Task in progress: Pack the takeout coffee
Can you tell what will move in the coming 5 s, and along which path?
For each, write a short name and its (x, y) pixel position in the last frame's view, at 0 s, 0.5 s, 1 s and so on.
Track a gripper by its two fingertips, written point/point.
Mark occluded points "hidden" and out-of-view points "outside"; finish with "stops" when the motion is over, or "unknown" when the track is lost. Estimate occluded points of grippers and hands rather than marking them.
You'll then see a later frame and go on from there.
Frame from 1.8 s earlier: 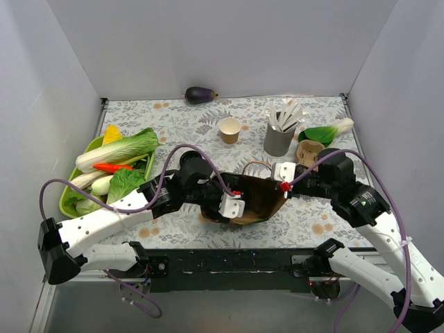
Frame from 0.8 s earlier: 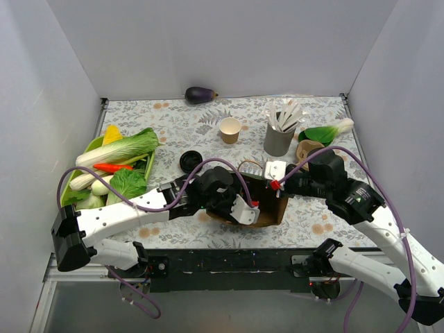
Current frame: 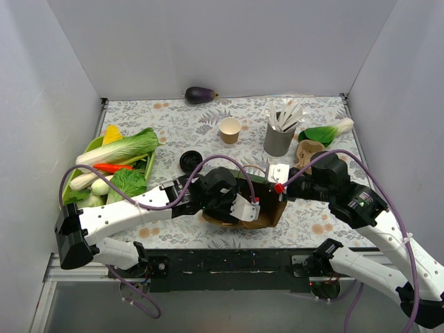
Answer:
green paper bag: (245, 196) (245, 197) (244, 197) (242, 196) (241, 196) (240, 196) (240, 196) (240, 194) (240, 192) (242, 189) (246, 182)
robot's left gripper: (231, 184)/(227, 205) (230, 182)/(228, 203) (229, 179)/(229, 200) (226, 182)/(225, 202) (229, 179)/(229, 199) (227, 178)/(228, 198) (228, 177)/(230, 197) (229, 175)/(232, 195) (229, 174)/(233, 193) (230, 173)/(235, 192) (233, 167)/(240, 185)
robot's right gripper: (262, 183)/(262, 183) (261, 184)/(261, 184) (260, 185)/(260, 185) (260, 187)/(260, 187) (258, 188)/(258, 188) (256, 186)/(256, 186) (257, 185)/(257, 185) (260, 193)/(262, 184) (266, 195)/(270, 179) (271, 198)/(275, 182) (275, 193)/(280, 179)

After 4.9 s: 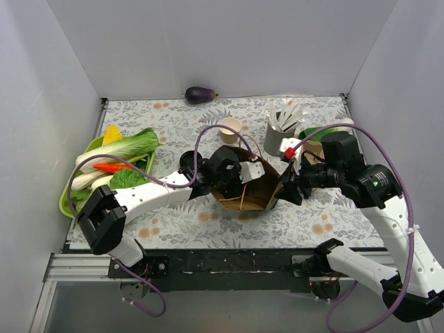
green paper bag: (246, 182) (249, 176) (252, 172) (251, 176) (251, 177) (250, 177) (249, 179) (248, 181) (247, 183) (246, 186) (245, 189)
robot's left gripper: (233, 168)/(239, 187) (236, 163)/(243, 180) (239, 163)/(246, 180) (236, 169)/(243, 184) (236, 169)/(243, 185) (235, 170)/(243, 185) (234, 170)/(244, 189) (236, 171)/(247, 191) (238, 170)/(249, 190) (240, 167)/(252, 187) (242, 161)/(253, 182)
robot's right gripper: (274, 194)/(279, 179) (281, 188)/(287, 176) (285, 186)/(290, 174) (286, 188)/(292, 175) (287, 190)/(292, 177) (286, 191)/(292, 178) (286, 191)/(292, 178) (285, 192)/(291, 180) (283, 193)/(289, 181) (281, 191)/(287, 180) (281, 190)/(287, 178)

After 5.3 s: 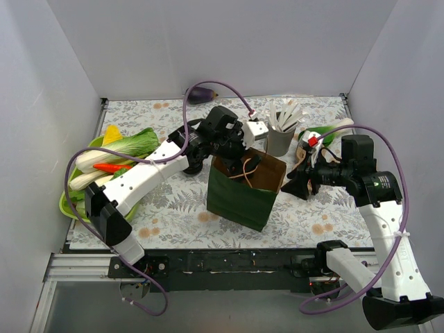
white wrapped straw: (283, 121) (283, 121) (283, 121) (283, 121) (283, 121) (283, 121) (283, 121) (283, 121) (283, 121) (283, 119) (288, 100)
robot's left gripper: (242, 155)/(254, 177) (234, 145)/(244, 171) (234, 136)/(239, 165) (237, 127)/(232, 156) (231, 117)/(226, 143) (204, 103)/(217, 132) (161, 95)/(188, 105) (161, 119)/(185, 121) stops
robot's right gripper: (281, 187)/(287, 176) (275, 174)/(280, 163) (272, 173)/(277, 162) (272, 176)/(277, 166) (272, 175)/(277, 165) (277, 134)/(282, 128) (275, 124)/(281, 118) (278, 121)/(282, 116) (274, 123)/(278, 120) (277, 119)/(277, 119) (300, 91)/(300, 91)

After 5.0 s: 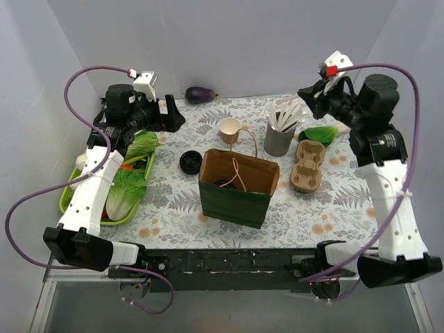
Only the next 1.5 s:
white wrapped straw: (289, 99) (284, 113) hidden hidden
robot's left gripper: (161, 116)/(185, 119) (163, 111)/(187, 114) (164, 108)/(187, 112) (164, 107)/(187, 111)
robot's right gripper: (299, 91)/(299, 91) (309, 126)/(309, 126) (302, 162)/(302, 162) (291, 156)/(307, 135)

